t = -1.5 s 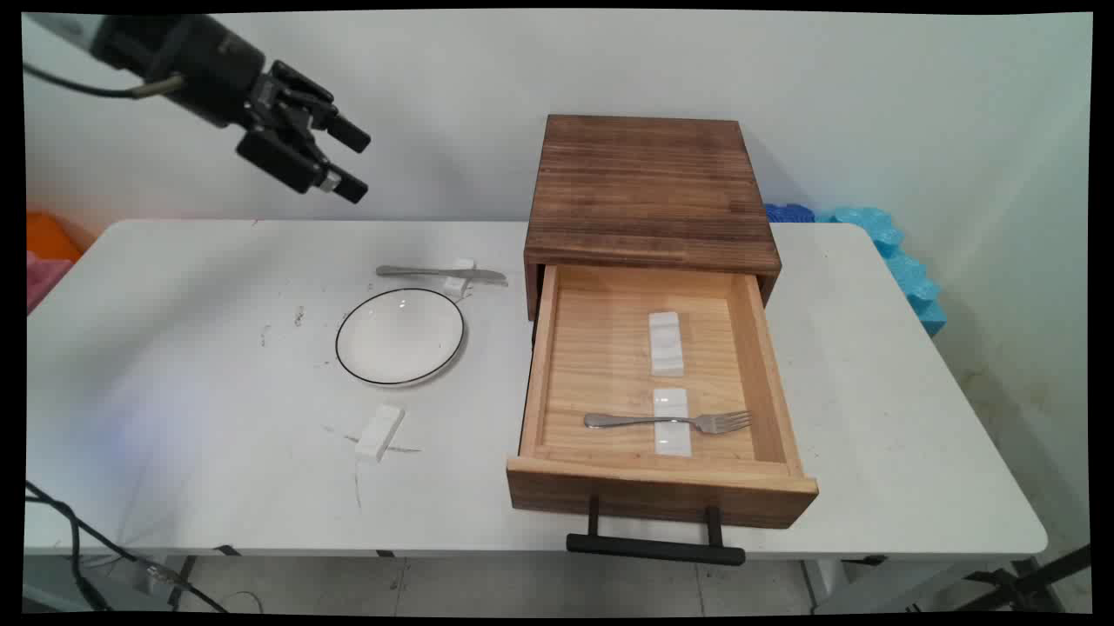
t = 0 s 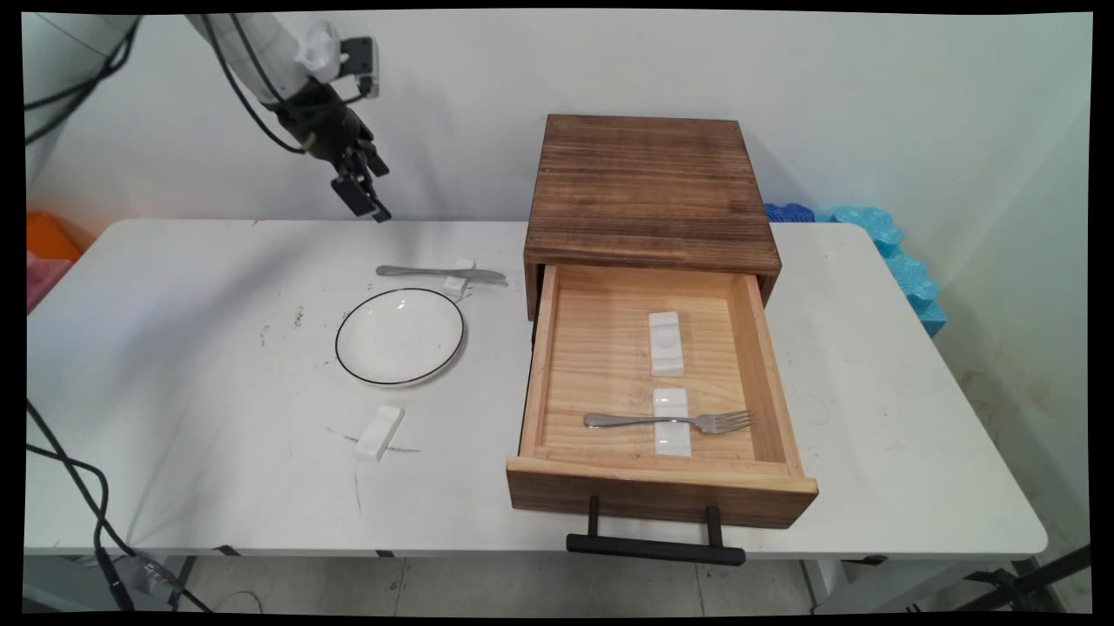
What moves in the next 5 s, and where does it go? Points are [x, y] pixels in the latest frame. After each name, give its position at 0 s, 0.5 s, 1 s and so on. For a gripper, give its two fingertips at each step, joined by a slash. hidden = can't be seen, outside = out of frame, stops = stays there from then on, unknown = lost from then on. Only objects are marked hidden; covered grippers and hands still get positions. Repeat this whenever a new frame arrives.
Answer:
silver table knife: [440, 273] [440, 273] [440, 273] [440, 273] [440, 273] [440, 272] [440, 271] [440, 269] [439, 256] [422, 234] [382, 216]
black robot gripper: [385, 219]/[385, 172] [397, 237]/[402, 191] [409, 254]/[419, 210] [419, 269]/[432, 226] [424, 276]/[437, 234] [428, 281]/[440, 244] [433, 279]/[439, 255] [437, 276]/[438, 265] [435, 263]/[437, 252] [419, 241]/[421, 231] [378, 223]/[381, 213]

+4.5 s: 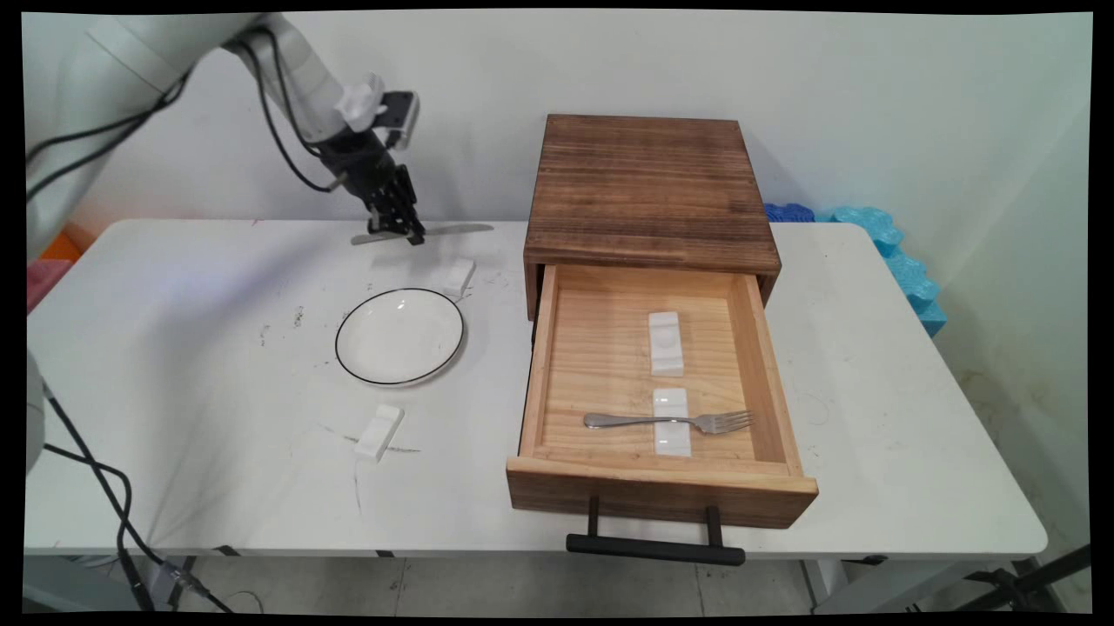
silver table knife: [421, 233] [379, 215] [375, 186] [432, 167] [532, 172] [590, 210] [648, 247] [663, 273] [663, 295] [663, 307] [663, 317]
black robot gripper: [418, 240]/[420, 230] [375, 222]/[379, 212] [370, 197]/[373, 187] [424, 182]/[428, 169] [521, 191]/[525, 177] [580, 226]/[583, 213] [639, 262]/[641, 249] [655, 286]/[657, 274] [656, 306]/[658, 295] [656, 318]/[656, 307] [654, 327]/[656, 317]

